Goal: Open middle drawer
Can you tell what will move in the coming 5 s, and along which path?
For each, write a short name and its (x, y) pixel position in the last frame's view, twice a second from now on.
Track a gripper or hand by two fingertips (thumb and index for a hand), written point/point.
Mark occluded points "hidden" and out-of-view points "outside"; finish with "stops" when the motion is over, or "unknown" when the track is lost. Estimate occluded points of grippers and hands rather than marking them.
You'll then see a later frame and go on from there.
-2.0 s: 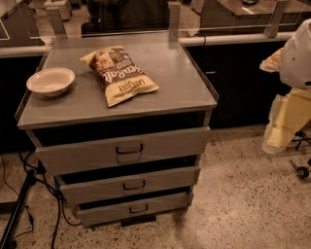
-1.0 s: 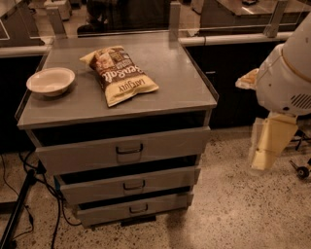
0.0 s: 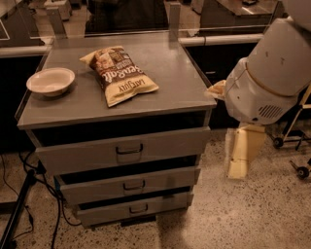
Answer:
robot gripper: (206, 92)/(235, 182) (197, 111)/(224, 199) (188, 131)/(210, 211) (180, 146)/(199, 218) (176, 153)/(195, 224) (160, 169)/(177, 235) (159, 173)/(173, 240) (154, 179)/(164, 243) (151, 181)/(160, 244) (146, 183)/(152, 241) (142, 186)/(147, 244)
background person's hand: outside outside outside (83, 20)/(78, 25) (86, 18)/(81, 22) (82, 21)/(78, 26) (82, 13)/(77, 15) outside outside outside outside

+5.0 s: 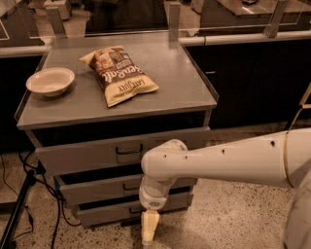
gray drawer with black handle: (130, 181) (130, 181) (130, 181) (130, 181) (130, 181) (130, 181) (130, 181) (131, 183) (131, 186) (131, 188) (131, 191)
robot gripper: (142, 186)/(147, 244) (139, 184)/(141, 238) (136, 182)/(136, 232) (135, 181)/(136, 231) (135, 180)/(136, 229) (134, 181)/(135, 229) (133, 184)/(135, 231) (133, 186)/(135, 234) (135, 190)/(137, 239) (138, 194)/(140, 244) (141, 198)/(142, 247)

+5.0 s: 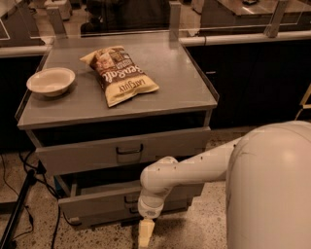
gray drawer with black handle: (131, 191) (131, 191) (131, 190) (131, 191) (132, 195) (132, 196) (132, 197) (132, 199) (133, 201) (133, 202) (133, 204)
robot gripper: (141, 198)/(142, 247) (138, 194)/(139, 241) (136, 193)/(136, 241) (134, 196)/(135, 245) (136, 202)/(136, 247) (137, 204)/(137, 247) (138, 207)/(138, 247) (139, 210)/(139, 247) (141, 214)/(141, 247) (141, 216)/(141, 247) (141, 220)/(142, 247)

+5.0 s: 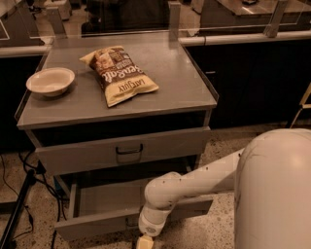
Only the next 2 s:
gray drawer with black handle: (133, 204) (133, 207) (134, 209) (134, 210) (134, 212)
robot gripper: (141, 220)/(142, 247) (142, 224)/(143, 247) (143, 229)/(145, 247) (143, 231)/(145, 247) (144, 234)/(147, 247)

